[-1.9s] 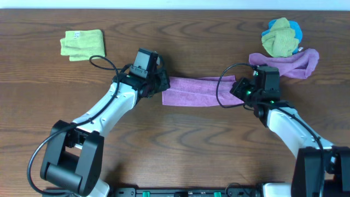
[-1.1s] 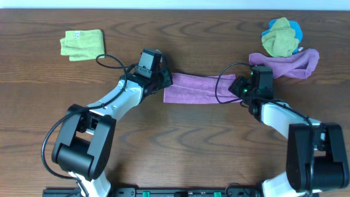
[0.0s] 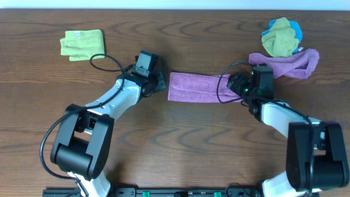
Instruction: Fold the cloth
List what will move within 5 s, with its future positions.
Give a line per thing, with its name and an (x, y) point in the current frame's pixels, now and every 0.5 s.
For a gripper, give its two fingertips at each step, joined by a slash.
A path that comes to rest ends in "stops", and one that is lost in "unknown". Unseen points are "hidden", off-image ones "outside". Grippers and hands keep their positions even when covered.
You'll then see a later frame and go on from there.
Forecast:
purple cloth with white tag: (205, 88) (205, 88) (206, 88) (206, 88) (206, 88) (207, 88) (206, 88) (203, 87) (197, 87) (192, 87) (187, 88)
robot's left gripper: (158, 84)/(164, 82) (153, 83)/(167, 78) (177, 77)/(178, 76) (180, 82)/(180, 82) (179, 89)/(179, 89) (179, 89)/(179, 89) (179, 89)/(179, 89) (177, 89)/(177, 89) (177, 89)/(177, 89) (177, 89)/(177, 89) (173, 88)/(174, 88)
robot's right gripper: (230, 77)/(243, 87) (233, 80)/(247, 92) (238, 92)/(250, 110) (235, 92)/(247, 110) (233, 92)/(245, 109) (233, 88)/(242, 101) (239, 92)/(239, 92) (231, 84)/(231, 84) (208, 83)/(208, 83) (195, 82)/(195, 82) (184, 76)/(184, 76)

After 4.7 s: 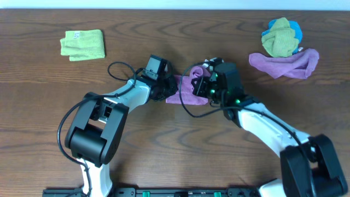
purple cloth with white tag: (190, 88) (185, 88) (182, 88) (180, 89) (175, 91) (172, 92) (169, 92) stops
robot's left gripper: (177, 89)/(177, 89) (173, 88)/(173, 88) (172, 90)/(172, 90) (162, 83)/(162, 83) (150, 82)/(150, 82) (141, 86)/(142, 86) (128, 83)/(128, 83) (128, 82)/(128, 82) (122, 77)/(131, 73) (121, 88)/(137, 79) (138, 102)/(151, 91)
robot's right gripper: (192, 81)/(192, 81) (179, 82)/(179, 82) (177, 85)/(177, 85) (177, 86)/(177, 86) (169, 89)/(169, 89) (156, 89)/(159, 89) (146, 96)/(157, 95) (148, 102)/(160, 101) (145, 101)/(163, 101) (175, 105)/(200, 102) (236, 126)/(266, 129)

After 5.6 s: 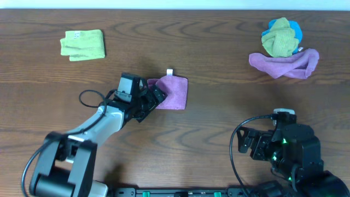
purple cloth with white tag: (167, 92) (173, 90) (181, 84) (172, 71) (141, 37) (111, 22) (96, 20) (95, 24) (91, 28) (88, 34) (85, 36)
robot's left gripper: (152, 109)/(167, 95) (155, 101)/(165, 92) (167, 92)/(168, 92) (159, 74)/(160, 74) (133, 34)/(133, 33) (99, 19)/(100, 19) (94, 22)/(95, 22) (89, 22)/(90, 22) (84, 30)/(84, 30) (81, 42)/(82, 41) (64, 56)/(82, 43)
robot's right gripper: (238, 128)/(266, 132) (237, 128)/(265, 132) (232, 130)/(259, 133) (232, 132)/(259, 135) (232, 129)/(259, 133) (227, 121)/(254, 126) (226, 116)/(252, 121) (226, 116)/(251, 122) (225, 116)/(251, 122) (225, 116)/(250, 122) (227, 114)/(252, 120)

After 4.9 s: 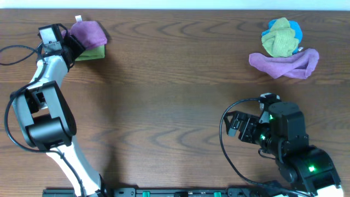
robot's left gripper: (67, 54)/(81, 42) (48, 57)/(70, 41) (55, 96)/(79, 79) (92, 134)/(111, 119) (104, 125)/(122, 116) (102, 123)/(124, 117) (96, 130)/(119, 124) (88, 125)/(115, 126) (83, 121)/(112, 122) (81, 122)/(110, 122) (76, 124)/(105, 121)
robot's right gripper: (225, 115)/(250, 121) (237, 111)/(266, 116) (249, 129)/(275, 133) stops

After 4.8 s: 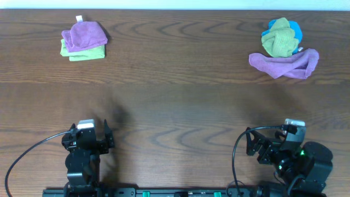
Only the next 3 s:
robot's right gripper: (248, 129)/(274, 132) (248, 129)/(274, 132) (242, 130)/(270, 128) (240, 134)/(268, 131) stops

